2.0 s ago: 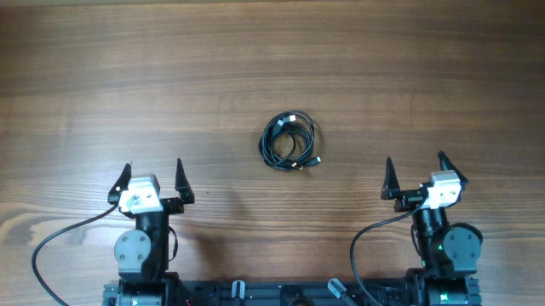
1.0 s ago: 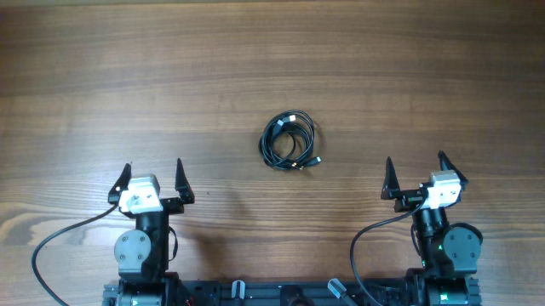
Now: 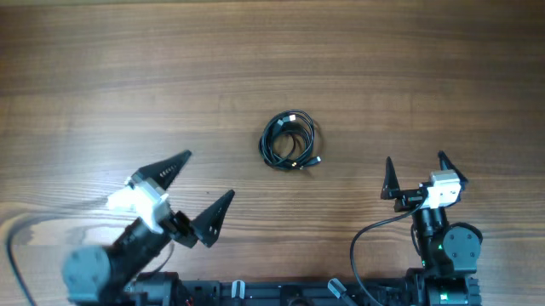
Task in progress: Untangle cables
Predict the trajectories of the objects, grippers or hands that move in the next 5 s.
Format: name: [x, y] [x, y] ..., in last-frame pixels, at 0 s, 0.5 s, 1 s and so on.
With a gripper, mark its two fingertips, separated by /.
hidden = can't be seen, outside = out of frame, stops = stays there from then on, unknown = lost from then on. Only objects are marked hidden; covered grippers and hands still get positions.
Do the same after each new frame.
black cable with silver plugs: [288, 140] [288, 140] [288, 140] [288, 140] [288, 140] [278, 140] [254, 141] [229, 141] [218, 140] [220, 137] [239, 124]
black cable with silver plugs: [288, 139] [288, 139] [288, 139] [288, 139] [288, 139] [279, 142] [258, 149] [236, 156] [226, 159] [228, 158] [245, 156]
thin black cable: [289, 142] [289, 142] [289, 142] [289, 142] [289, 142] [280, 146] [258, 155] [235, 165] [225, 168] [227, 168] [239, 167]
robot's left gripper: [189, 151]/[229, 188] [209, 126]/[239, 148] [187, 143]/[219, 127] [164, 169]/[198, 143] [165, 170]/[198, 144] [164, 168]/[198, 142] [168, 167]/[201, 141] [199, 167]/[226, 142] [179, 142]/[209, 120] [199, 107]/[234, 106] [221, 109]/[222, 108]
robot's right gripper: [389, 159]/[438, 153] [377, 192]/[399, 156] [363, 142]/[391, 129] [298, 124]/[335, 129] [307, 138]/[321, 140] [311, 143]/[314, 144] [295, 122]/[295, 122] [251, 105]/[251, 105] [267, 101]/[301, 109] stops

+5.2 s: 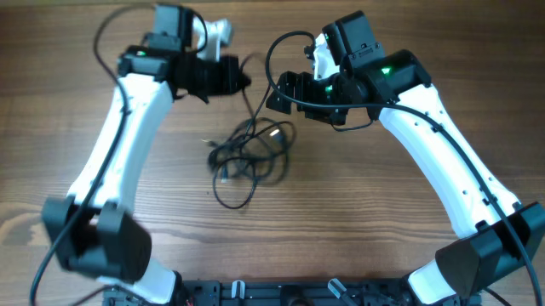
black cable with silver plugs: [246, 119] [262, 70] [257, 76] [240, 56] [248, 40] [189, 57] [152, 107] [133, 153] [133, 153] [133, 153] [131, 138]
black cable with silver plugs: [251, 155] [267, 121] [257, 135] [251, 129] [254, 124] stops
thin black cable: [244, 167] [267, 134] [263, 149] [252, 139] [255, 134] stops
robot's left gripper: [248, 83]/[248, 83] outside outside outside outside outside [109, 97]/[134, 78] [51, 113]/[85, 78] [38, 135]/[76, 119] [49, 154]/[85, 142] [69, 150]/[86, 148]
robot's right gripper: [269, 104]/[305, 113] [276, 97]/[315, 106] [262, 95]/[296, 106] [281, 111]/[313, 120] [276, 108]/[315, 119] [281, 113]/[320, 123] [281, 112]/[321, 123] [282, 116]/[322, 125] [280, 111]/[320, 119] stops

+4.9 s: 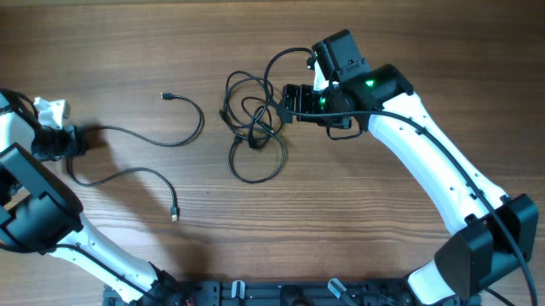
black cable with silver plugs: [133, 153] [125, 78] [114, 21] [90, 32] [75, 43] stops
black cable with silver plugs: [254, 124] [254, 124] [254, 124] [254, 124] [254, 124] [254, 124] [266, 105] [287, 72] [328, 72] [296, 43] [292, 60]
thin black cable: [255, 134] [255, 134] [255, 134] [255, 134] [255, 134] [255, 134] [266, 121] [285, 98] [351, 115] [301, 76] [295, 110]
robot's left gripper: [67, 149]/[90, 146] [75, 120]/[75, 120] outside [2, 46]/[32, 30] [84, 60]/[116, 47] [238, 56]/[278, 62] [254, 96]/[272, 96] [302, 54]/[303, 54] [307, 33]/[307, 33] outside [289, 16]/[289, 16]
robot's right gripper: [279, 111]/[319, 116] [279, 111]/[319, 116] [280, 113]/[320, 118] [284, 122]/[325, 128] [285, 121]/[326, 128] [343, 119]/[383, 134] [342, 117]/[381, 132] [314, 88]/[344, 106] [350, 105]/[364, 115] [331, 88]/[342, 95] [308, 78]/[332, 97]

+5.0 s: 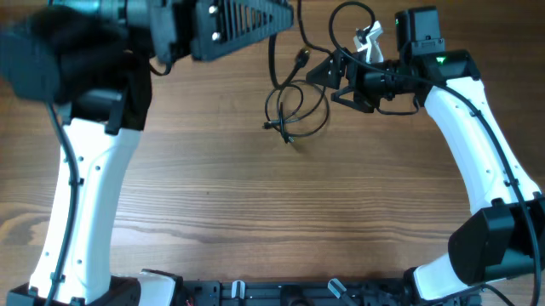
black cable with silver plugs: [298, 55] [201, 122] [170, 143] [164, 148] [189, 120] [226, 82] [211, 64] [147, 68] [79, 76] [99, 112] [108, 125]
thin black cable: [296, 110] [270, 110] [263, 110] [263, 110] [267, 96] [272, 76] [276, 82] [276, 95] stops
robot's left gripper: [289, 19]/[289, 19] [133, 83]/[137, 81] [149, 84]/[195, 79] [166, 110]/[200, 117] [187, 130]/[190, 131] [219, 25]/[219, 25] outside outside outside [49, 57]/[53, 56] [46, 84]/[87, 73]
robot's right gripper: [308, 78]/[332, 96] [318, 96]/[348, 112] [319, 97]/[350, 112] [325, 98]/[358, 111] stops

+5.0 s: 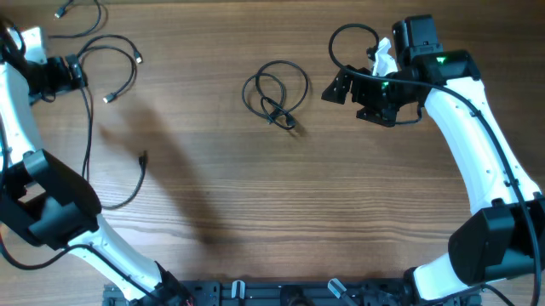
black cable with silver plugs: [109, 126] [109, 126] [109, 126] [109, 126] [118, 102] [126, 83] [126, 83] [126, 84] [126, 85] stops
robot's left gripper: [46, 89]/[87, 76] [41, 162]/[76, 132] [45, 167]/[77, 131] [91, 196]/[101, 180] [140, 127]/[140, 127] [134, 113]/[134, 78] [67, 72]/[90, 46] [71, 91]/[89, 71] [74, 90]/[88, 76] [71, 96]/[83, 83] [72, 102]/[82, 91]
robot's right gripper: [324, 97]/[357, 114] [325, 101]/[358, 117] [326, 111]/[360, 128] stops

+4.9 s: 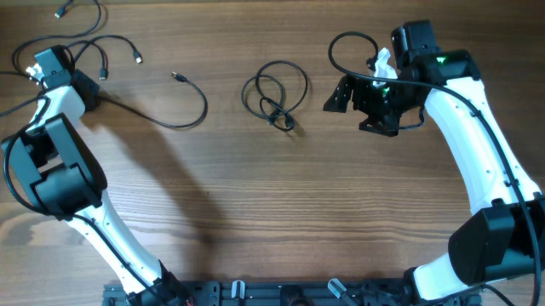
black cable with silver plugs: [126, 87] [121, 94] [89, 112] [86, 124] [83, 133] [83, 133] [84, 129] [86, 112] [87, 109] stops
robot's left gripper: [72, 98]/[82, 88] [69, 88]/[69, 88] [26, 118]/[26, 117] [54, 149]/[59, 108] [140, 124]/[179, 115] [152, 138]/[178, 150] [165, 118]/[165, 118] [158, 63]/[179, 71] [53, 117]/[74, 95] [37, 178]/[43, 151] [30, 148]/[30, 148]

